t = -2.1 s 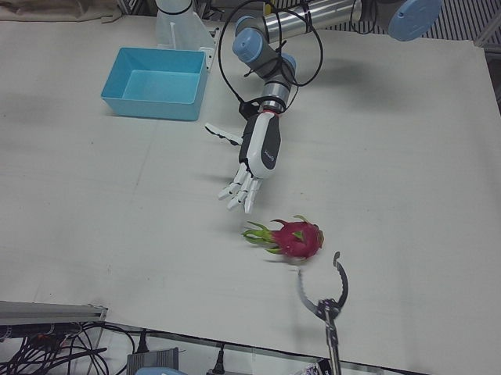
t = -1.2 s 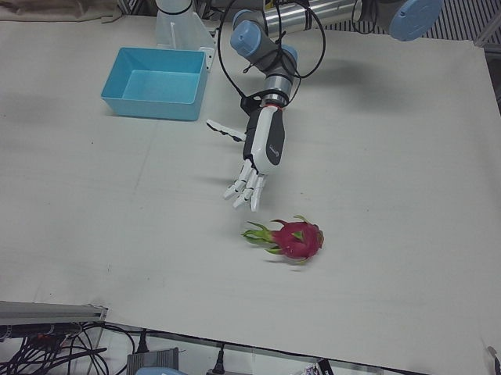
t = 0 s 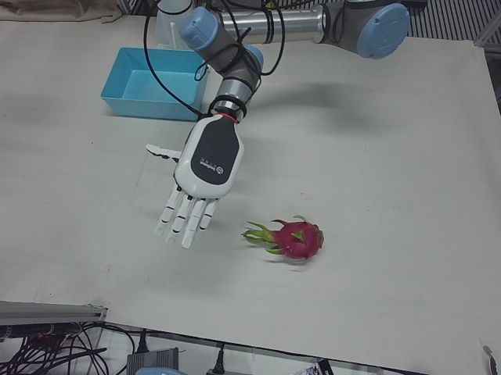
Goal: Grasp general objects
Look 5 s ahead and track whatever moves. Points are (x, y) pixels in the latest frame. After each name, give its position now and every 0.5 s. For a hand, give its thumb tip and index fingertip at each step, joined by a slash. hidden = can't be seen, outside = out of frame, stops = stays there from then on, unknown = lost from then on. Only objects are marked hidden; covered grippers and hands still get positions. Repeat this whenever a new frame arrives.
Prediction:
five-fingered robot hand: (146, 147)/(157, 233) (199, 170)/(188, 251) (253, 186)/(222, 261) (308, 175)/(268, 242) (341, 148)/(307, 238) (366, 121)/(342, 239) (335, 137)/(314, 245) (304, 152)/(288, 251) (292, 161)/(276, 249) (279, 170)/(264, 247) (274, 177)/(269, 253)

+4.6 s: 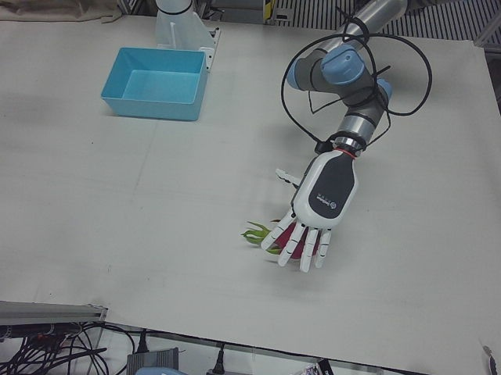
pink dragon fruit: (291, 238) (291, 238) (291, 238) (291, 238) (291, 238) (291, 238) (291, 238) (293, 229) (296, 219) (297, 212) (296, 209)
five-fingered robot hand: (277, 171)/(263, 247) (274, 178)/(270, 253) (271, 185)/(275, 259) (269, 192)/(276, 262) (268, 200)/(277, 264) (269, 209)/(277, 263) (271, 218)/(277, 261) (273, 222)/(283, 254) (275, 224)/(290, 247) (275, 215)/(293, 239) (271, 196)/(292, 232)

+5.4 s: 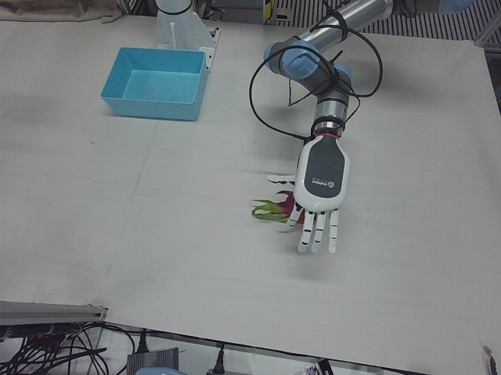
pink dragon fruit: (296, 207) (296, 206) (296, 206) (296, 206) (296, 206) (296, 206) (298, 207) (300, 208) (302, 209) (299, 207) (258, 191)
five-fingered robot hand: (268, 178)/(290, 225) (285, 178)/(299, 243) (282, 175)/(292, 236) (280, 175)/(290, 235) (279, 177)/(290, 237) (278, 179)/(290, 239) (279, 183)/(295, 239) (279, 187)/(300, 238) (280, 191)/(305, 237) (274, 192)/(303, 227) (240, 178)/(264, 210)

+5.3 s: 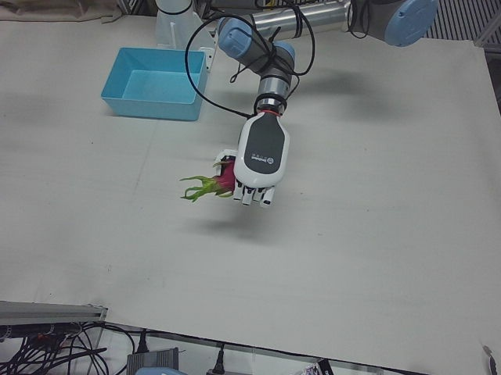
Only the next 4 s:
pink dragon fruit: (229, 179) (209, 176) (171, 138) (133, 99) (103, 65) (100, 45) (98, 26) stops
five-fingered robot hand: (217, 168)/(237, 198) (201, 163)/(219, 199) (166, 124)/(172, 159) (131, 85)/(124, 120) (103, 51)/(88, 85) (97, 32)/(84, 62) (91, 14)/(80, 41) (96, 11)/(77, 32) (100, 9)/(74, 25)

